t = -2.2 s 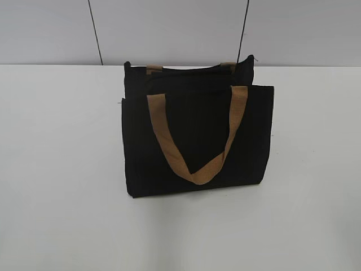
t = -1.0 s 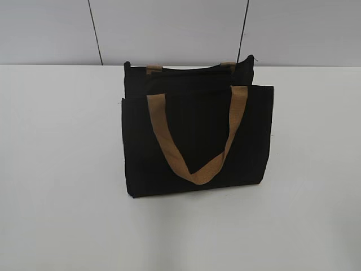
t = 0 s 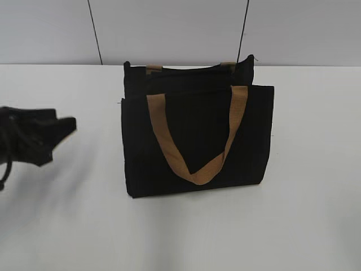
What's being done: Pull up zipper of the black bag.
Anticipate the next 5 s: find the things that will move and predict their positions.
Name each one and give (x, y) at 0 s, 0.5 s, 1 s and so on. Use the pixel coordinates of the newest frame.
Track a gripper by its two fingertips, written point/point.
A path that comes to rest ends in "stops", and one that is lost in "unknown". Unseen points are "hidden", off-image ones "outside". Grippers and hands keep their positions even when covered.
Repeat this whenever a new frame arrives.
robot's left gripper: (56, 116)/(73, 123) (116, 124)/(123, 136) (142, 129)/(147, 138) (133, 114)/(134, 115) (96, 55)/(97, 56) (90, 41)/(91, 42) stops
robot's right gripper: outside outside outside outside outside outside (338, 89)/outside (185, 84)/(213, 70) (136, 81)/(152, 71) (125, 87)/(140, 76) (124, 88)/(135, 82)

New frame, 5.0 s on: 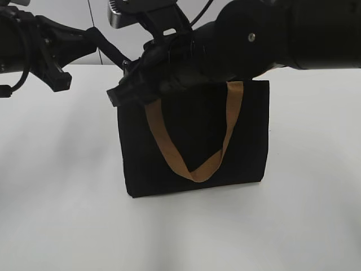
robot's left gripper: (92, 41)/(93, 42) (95, 39)/(96, 40) (98, 31)/(99, 32) (87, 57)/(88, 58) (75, 91)/(76, 91) (75, 91)/(76, 91) (76, 93)/(77, 94) (73, 92)/(77, 94) (49, 84)/(74, 91) (53, 76)/(85, 85) (40, 124)/(75, 143)
robot's right gripper: (124, 88)/(135, 82) (128, 86)/(131, 85) (129, 85)/(130, 84) (137, 69)/(137, 69) (148, 77)/(148, 77) (208, 79)/(208, 79) (262, 81)/(262, 81) (268, 82)/(273, 79) (273, 64)/(304, 42) (316, 78)/(350, 53) outside

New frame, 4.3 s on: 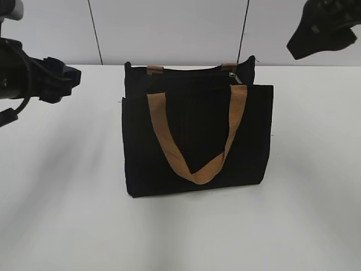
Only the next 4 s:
robot's left gripper: (50, 72)/(79, 80) (44, 120)/(77, 133) outside/(11, 187) outside outside outside outside stops
robot's right gripper: (298, 53)/(332, 30) (346, 132)/outside outside outside stops

